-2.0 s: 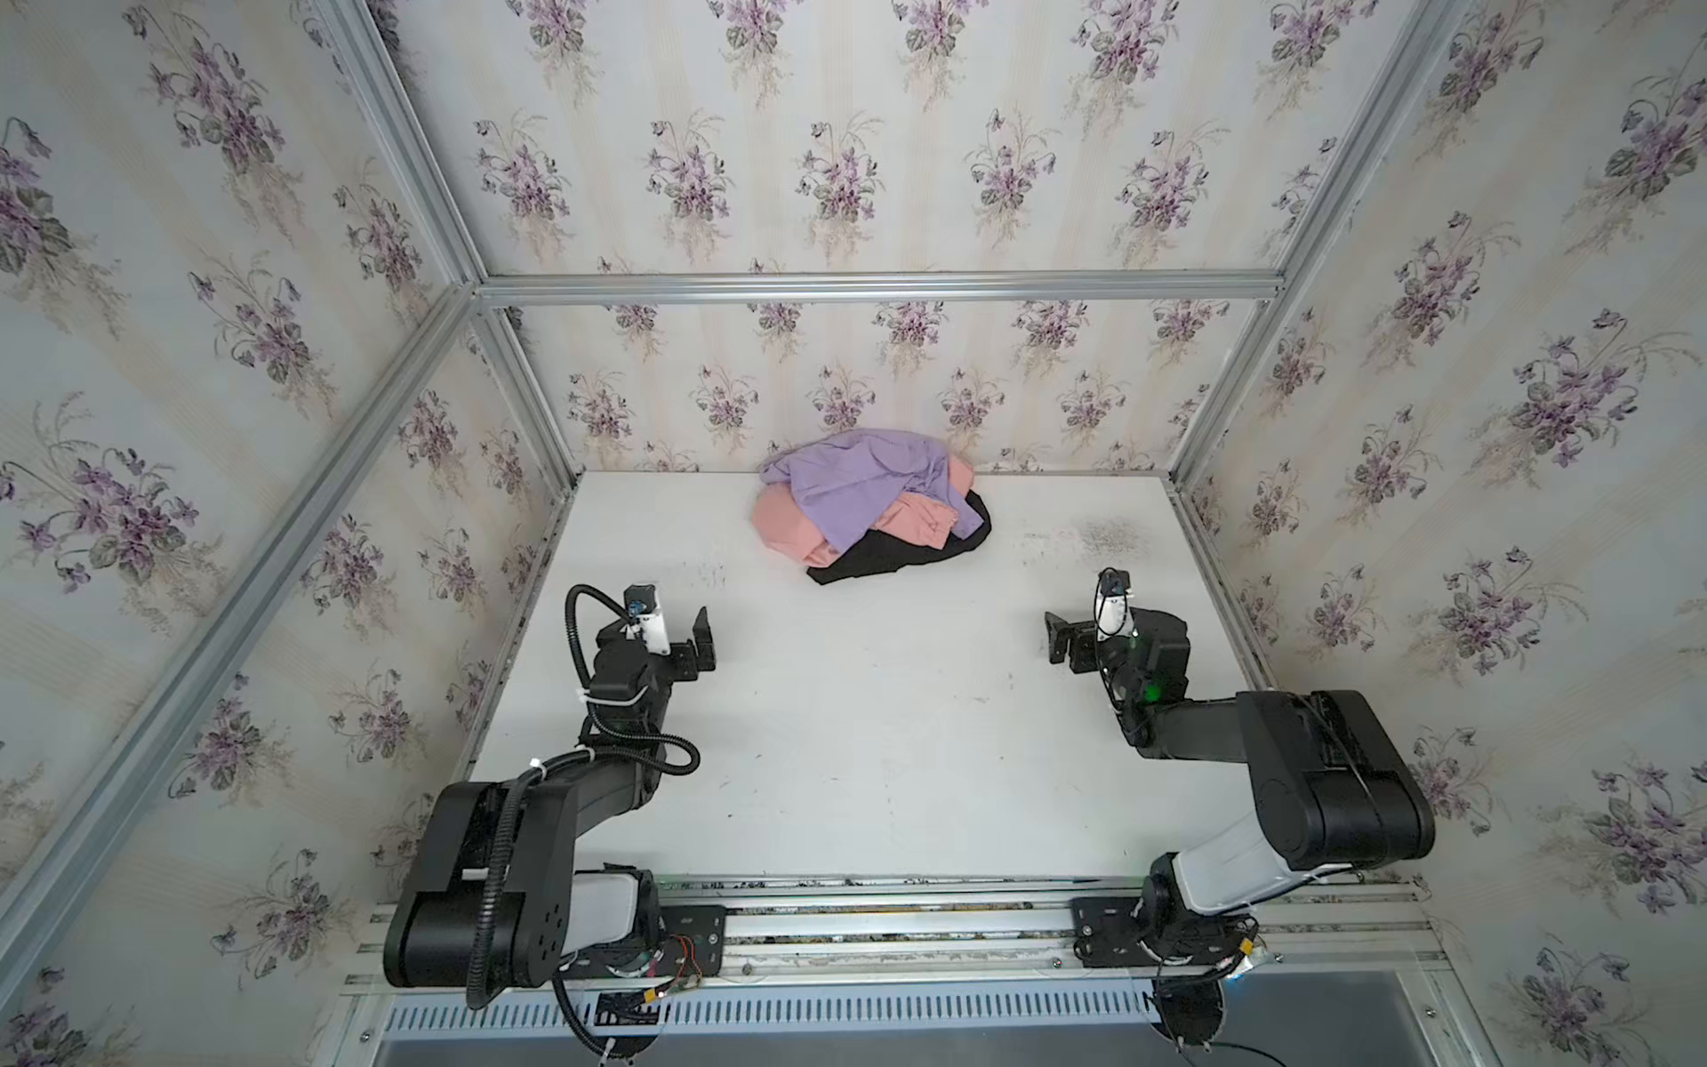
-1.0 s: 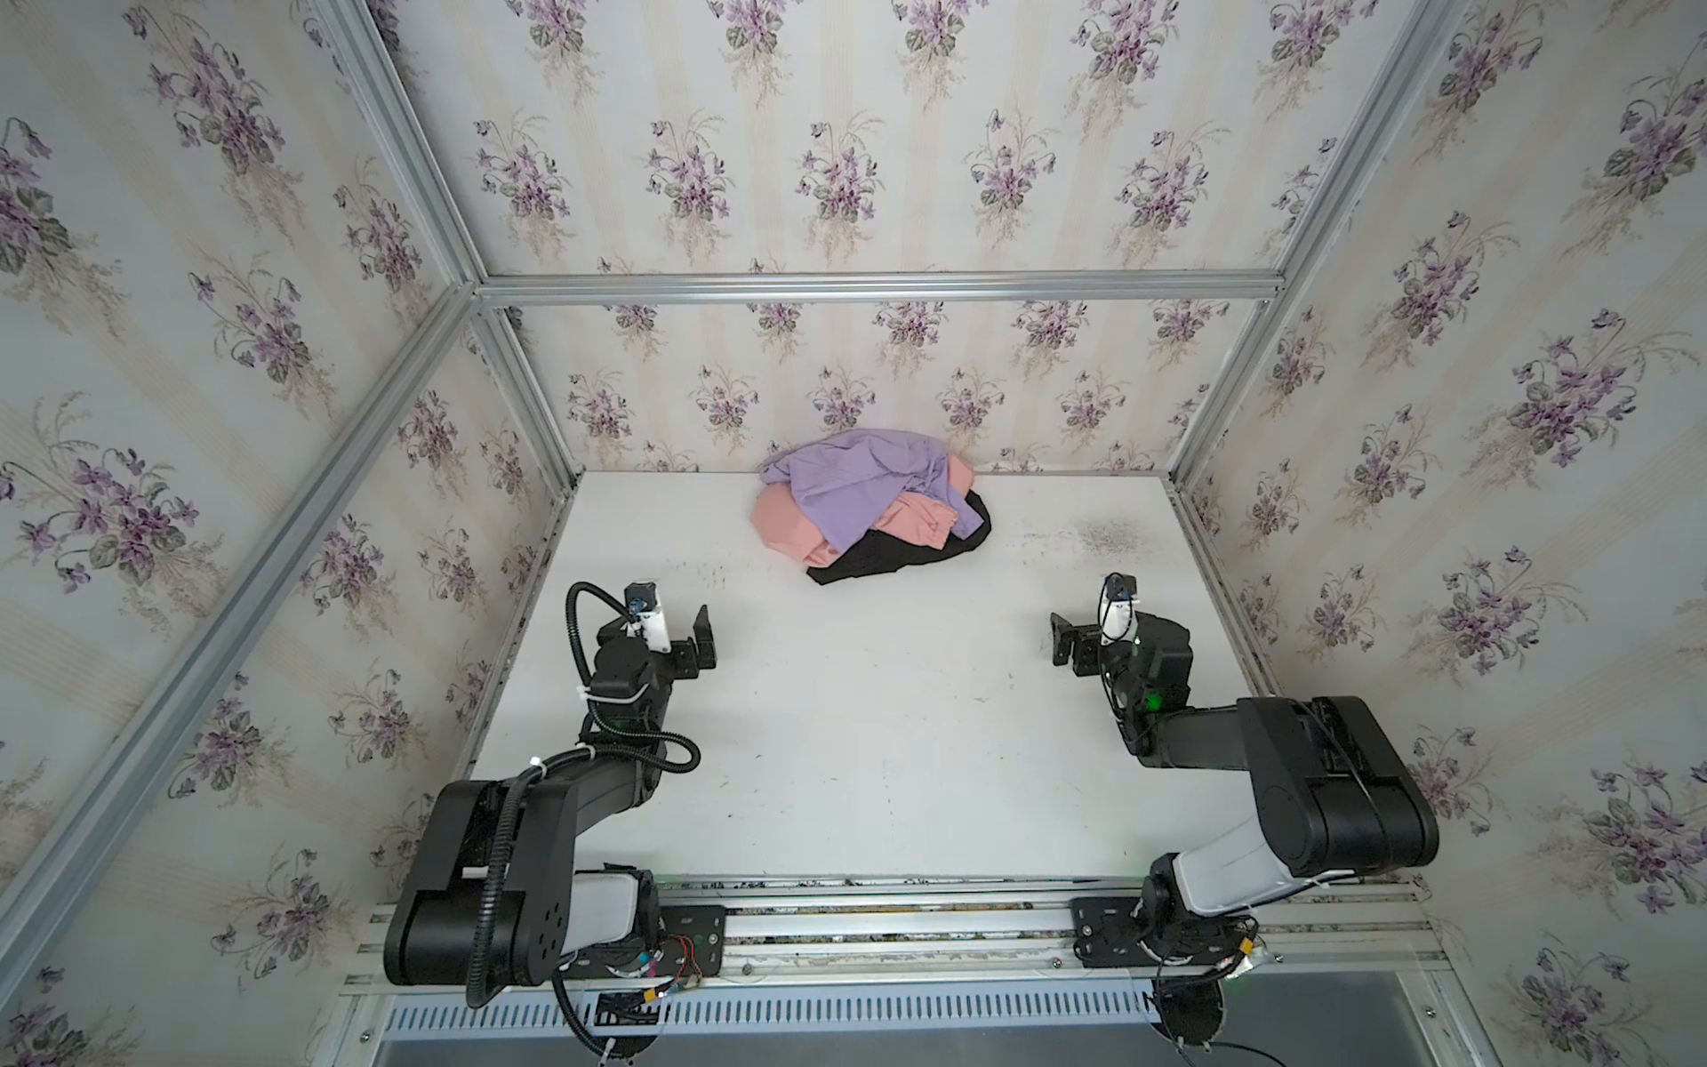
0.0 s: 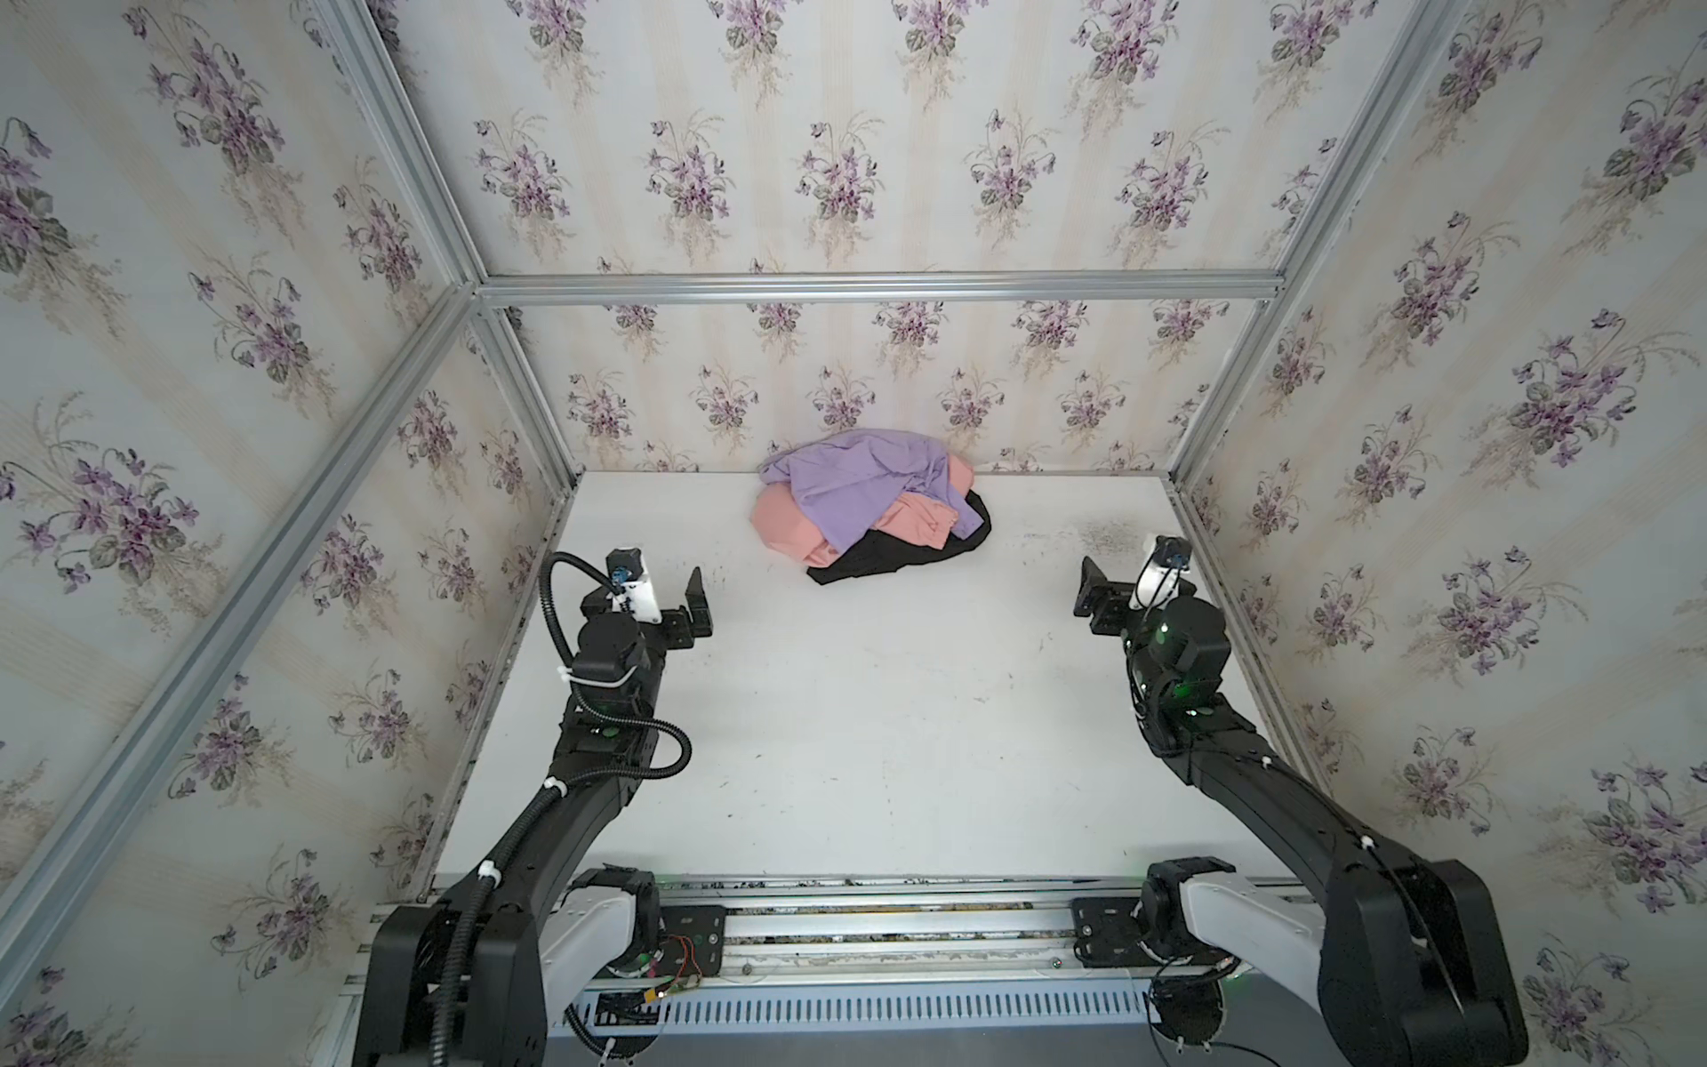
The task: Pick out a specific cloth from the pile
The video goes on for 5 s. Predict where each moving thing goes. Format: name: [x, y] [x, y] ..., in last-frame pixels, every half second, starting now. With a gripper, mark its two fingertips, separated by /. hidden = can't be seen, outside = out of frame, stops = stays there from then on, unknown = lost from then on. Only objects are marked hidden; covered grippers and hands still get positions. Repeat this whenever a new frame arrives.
robot's left gripper: [626, 575]/[698, 572] [670, 578]/[736, 565] [719, 606]/[779, 593] [745, 616]/[800, 598] [760, 616]/[812, 593] stops
robot's right gripper: [1082, 561]/[1144, 565] [1014, 557]/[1054, 573] [947, 558]/[982, 585] [921, 541]/[952, 576] [911, 546]/[931, 572] [906, 541]/[924, 566] [902, 545]/[918, 569] [899, 545]/[915, 566] [900, 543]/[912, 558] [903, 537]/[908, 543] [905, 534]/[906, 536]

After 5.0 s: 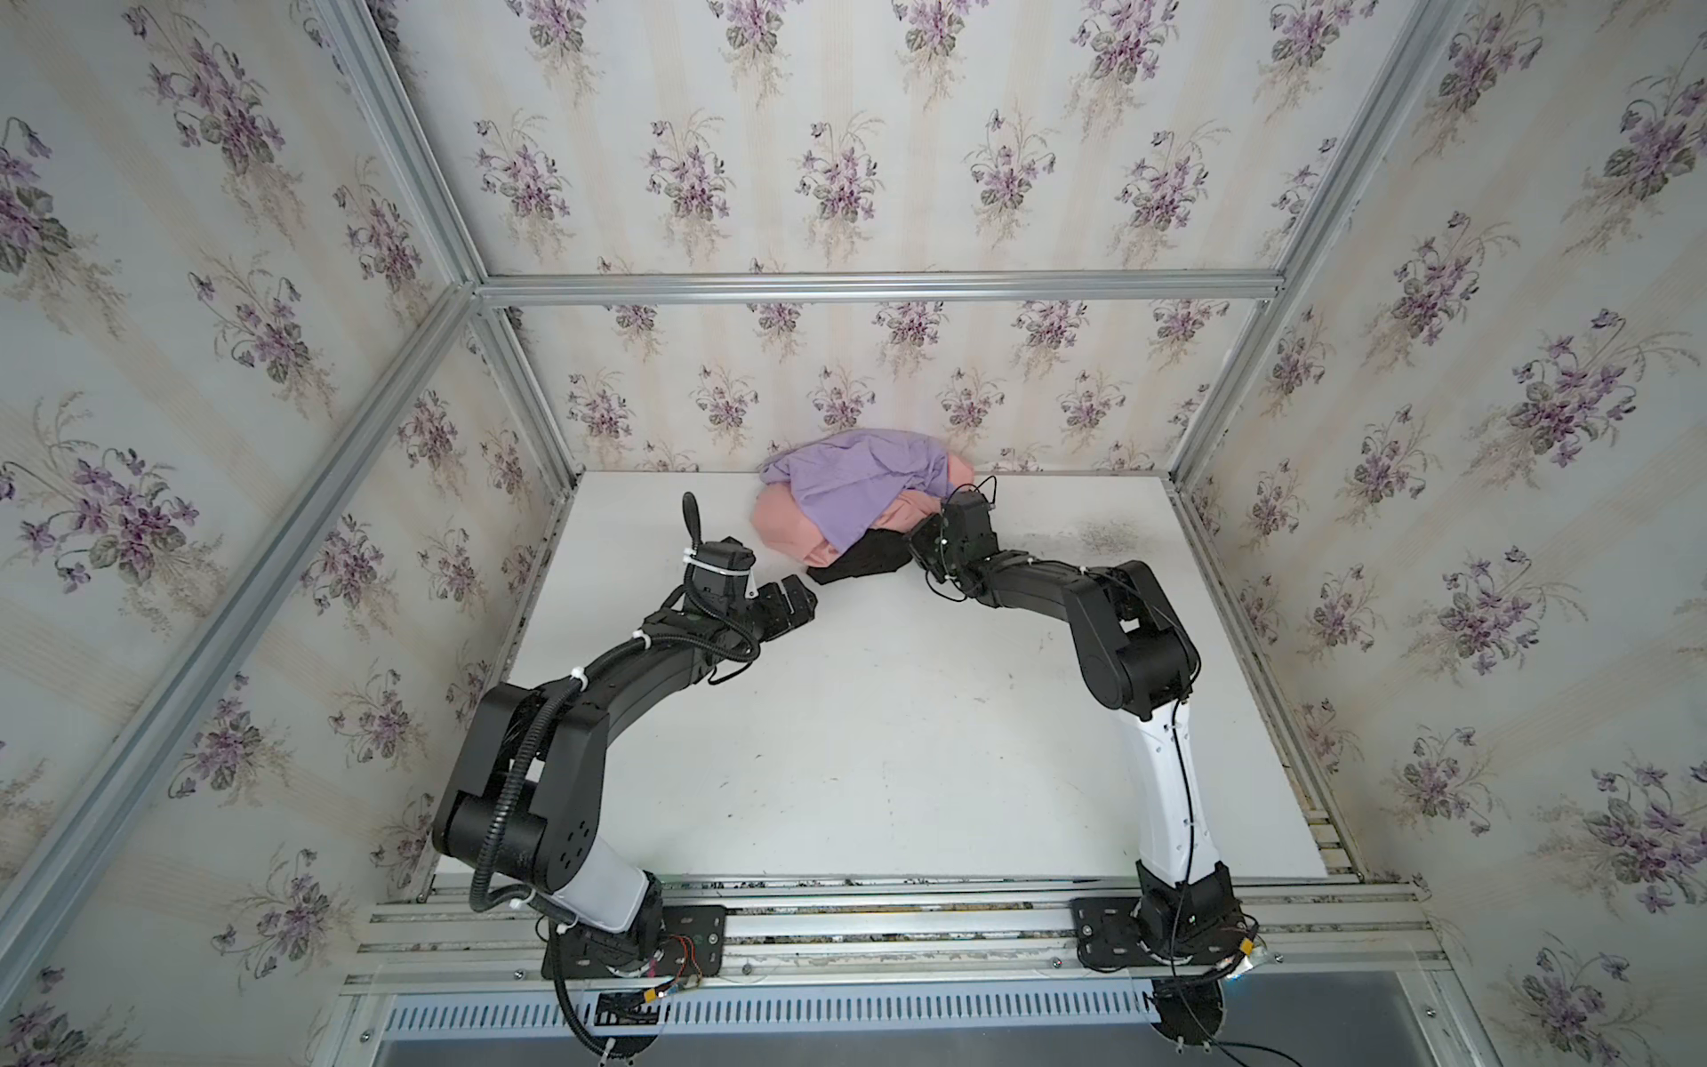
black cloth: [893, 533] [888, 533] [884, 531] [883, 528] [883, 519] [885, 507] [888, 511] [895, 547] [905, 569] stops
pink cloth: [856, 509] [853, 507] [849, 505] [845, 501] [842, 495] [838, 485] [833, 494] [841, 520] [855, 537] [862, 542] [867, 544]
purple cloth: [859, 477] [858, 477] [852, 473] [848, 469] [839, 466] [829, 462] [822, 471] [841, 485] [852, 491] stops
robot's right gripper: [905, 534]/[906, 536] [906, 516]/[908, 519] [908, 497]/[909, 499] [908, 478]/[909, 480] [908, 458]/[909, 460] [906, 434]/[908, 436] [888, 437]/[890, 439] [909, 511]/[911, 512] [946, 562]/[949, 562] [942, 577]/[965, 577] [946, 589]/[976, 592]

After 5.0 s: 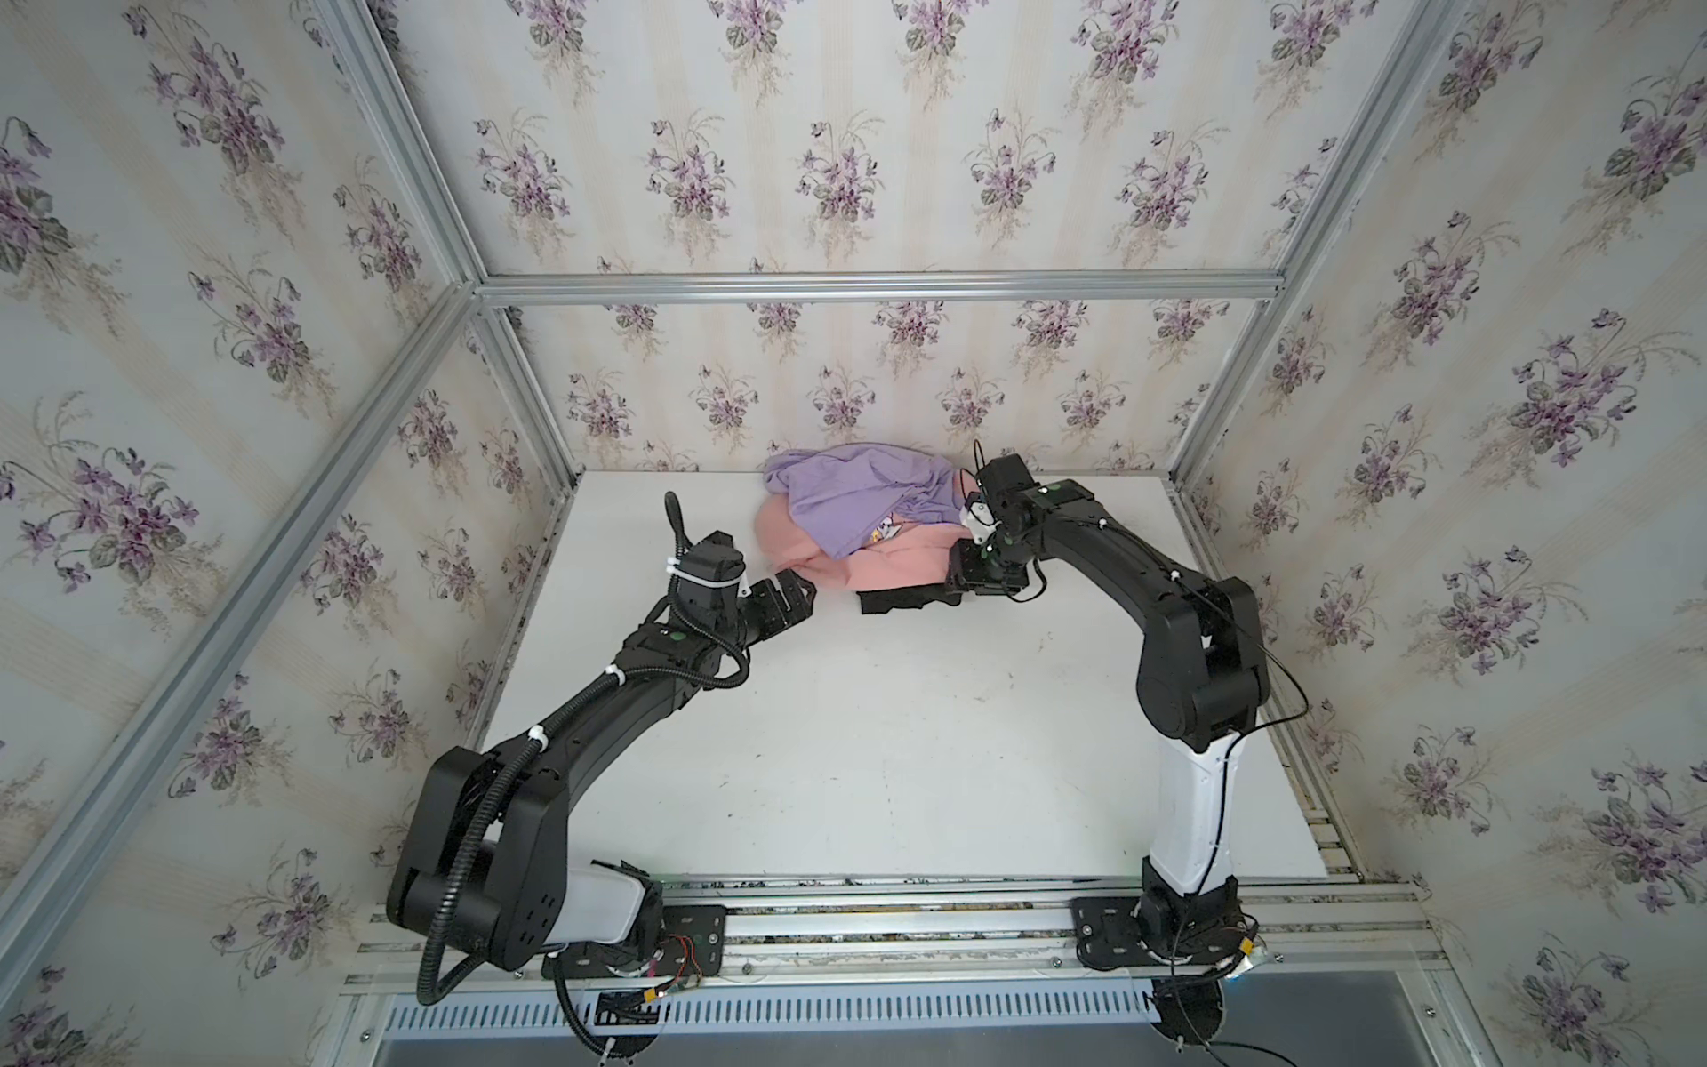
black cloth: [909, 576] [909, 574] [908, 567] [908, 556] [918, 542] [925, 537] [934, 534] [947, 536] [987, 539] [999, 532] [1016, 542]
pink cloth: [867, 544] [865, 542] [859, 535] [853, 525] [847, 519] [843, 517] [843, 521] [843, 542] [852, 568] stops
robot's right gripper: [946, 589]/[976, 592] [946, 591]/[955, 593] [947, 552]/[950, 552] [947, 511]/[950, 511] [949, 478]/[951, 479] [953, 473]/[956, 473] [961, 455]/[964, 456] [973, 438]/[976, 439] [988, 424]/[991, 424] [1010, 412]/[1014, 412] [1033, 417]/[1036, 417]

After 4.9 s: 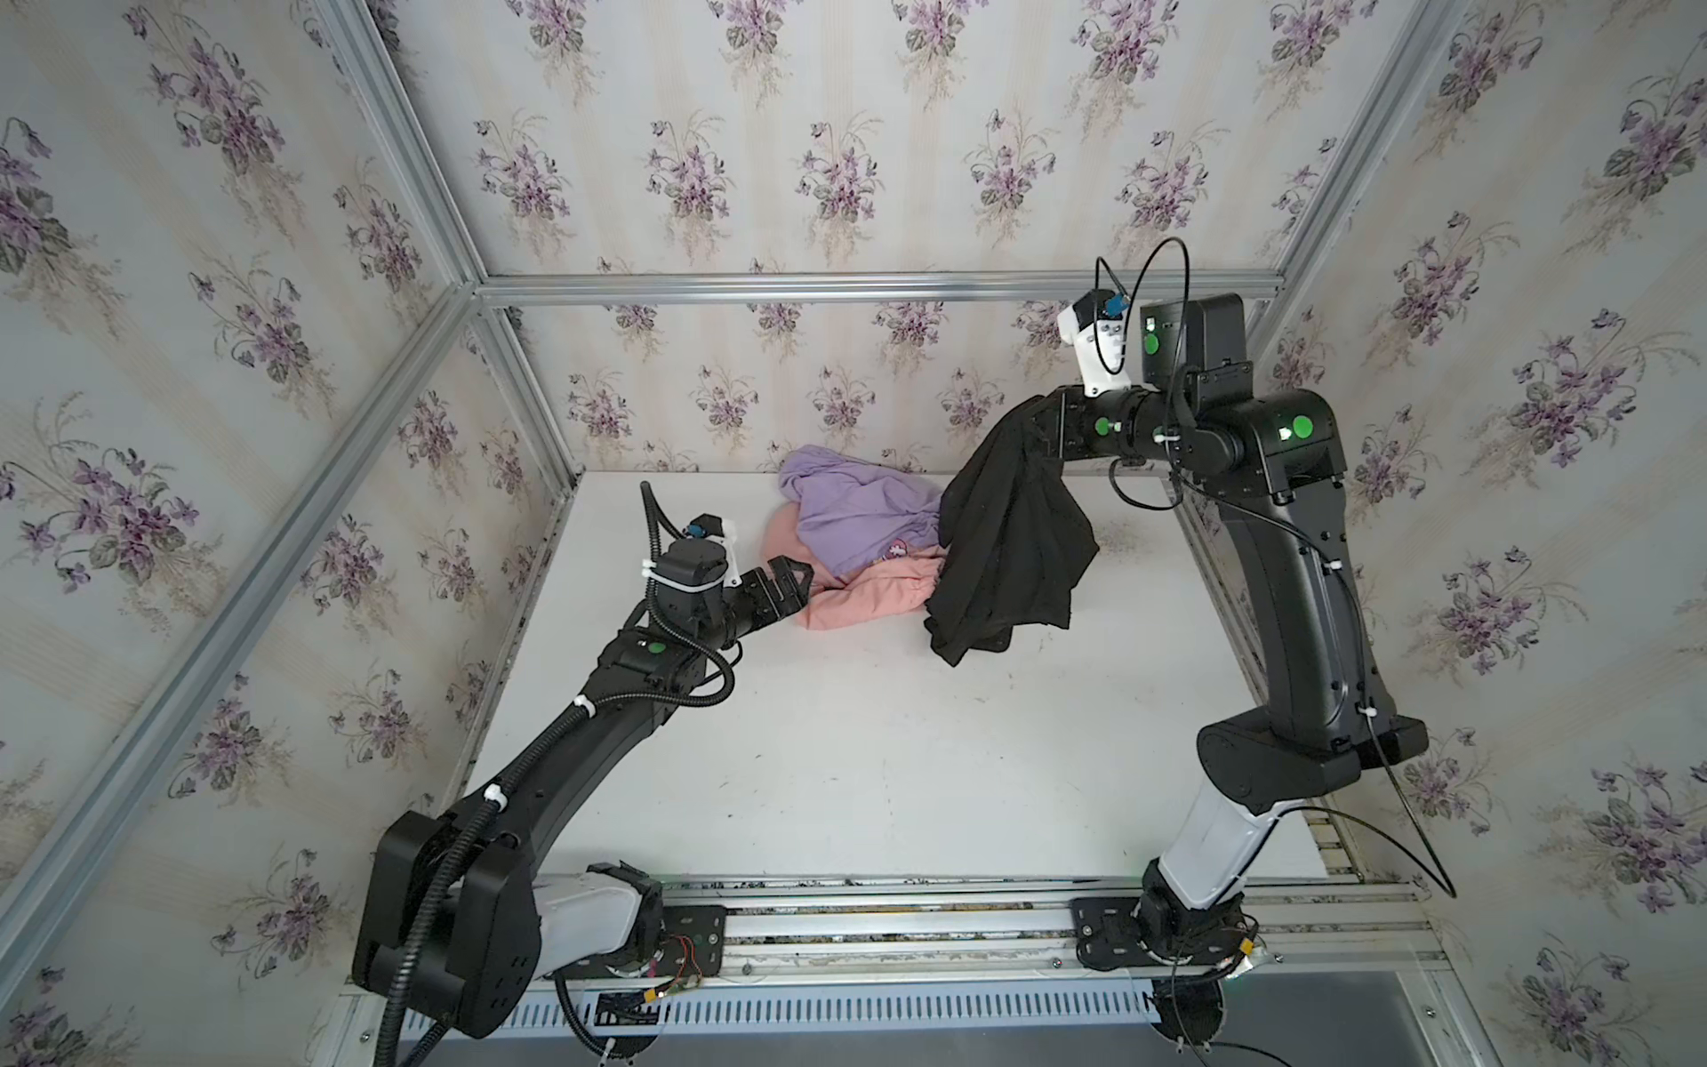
black cloth: [1011, 536] [1030, 559] [1023, 607] [972, 636] [926, 645] [923, 657] [912, 661] [881, 672] [846, 697] [810, 724] [795, 744]
robot's left gripper: [760, 594]/[810, 570] [757, 575]/[809, 557] [814, 551]/[867, 573] [886, 533]/[936, 600] [914, 515]/[958, 569] [928, 540]/[939, 552] [918, 551]/[926, 559] [879, 560]/[889, 569] [826, 596]/[837, 605] [778, 626]/[788, 634] [773, 638]/[781, 645]
robot's right gripper: [1027, 417]/[1030, 416] [1055, 420]/[1059, 419] [1054, 473]/[1057, 472] [1001, 494]/[1002, 493] [931, 514]/[932, 513] [922, 516]/[925, 511] [929, 530]/[950, 493] [987, 566]/[1035, 515] [989, 573]/[1047, 530] [972, 574]/[1029, 540] [964, 582]/[1019, 550]

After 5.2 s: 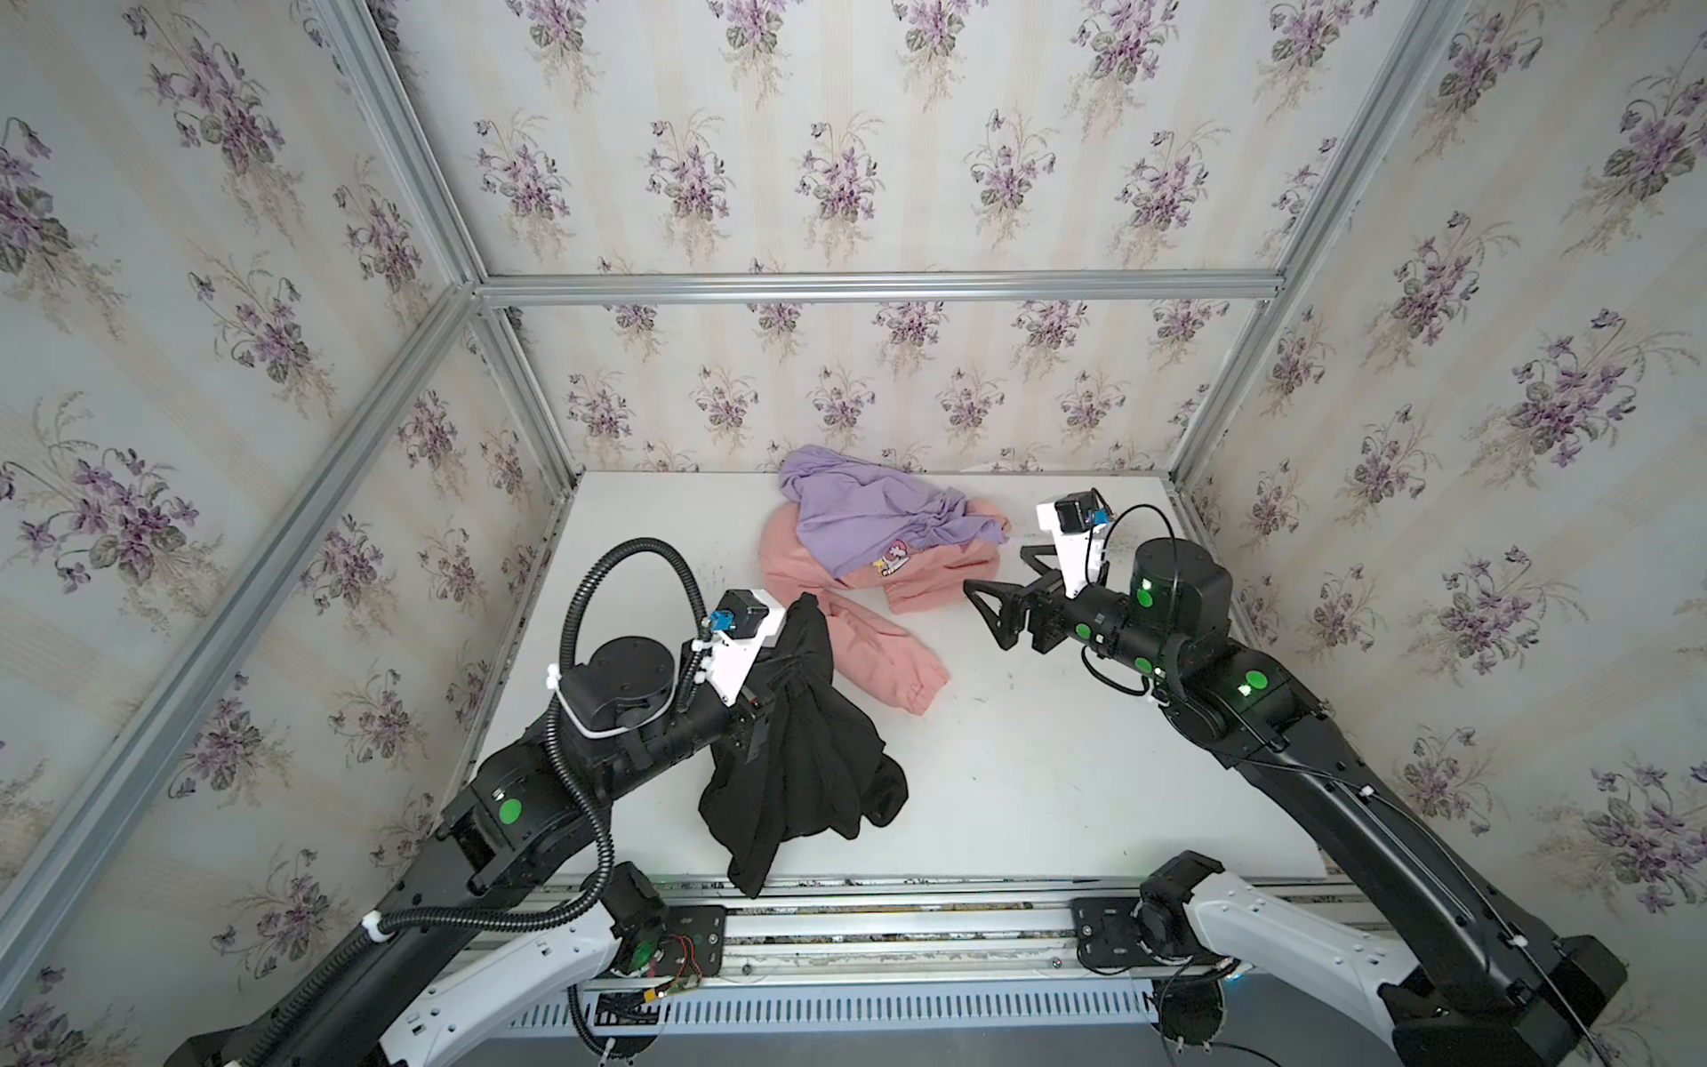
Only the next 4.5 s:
black cloth: [798, 752] [811, 771] [829, 784] [842, 790] [854, 784] stops
robot's left gripper: [798, 652]/[804, 657] [847, 674]/[850, 678] [897, 715]/[900, 718] [944, 739]/[946, 743] [962, 752]/[972, 767] [936, 704]/[984, 765] [828, 640]/[893, 678] [650, 591]/[724, 587] [627, 609]/[694, 603] [640, 610]/[705, 607]
robot's right gripper: [965, 585]/[1020, 553] [967, 591]/[1022, 560] [979, 595]/[1036, 566] [1003, 607]/[1068, 583] [1029, 614]/[1099, 597] [1023, 611]/[1095, 596] [1034, 620]/[1105, 610] [1053, 621]/[1120, 611] [1067, 607]/[1133, 606] [1053, 612]/[1117, 607]

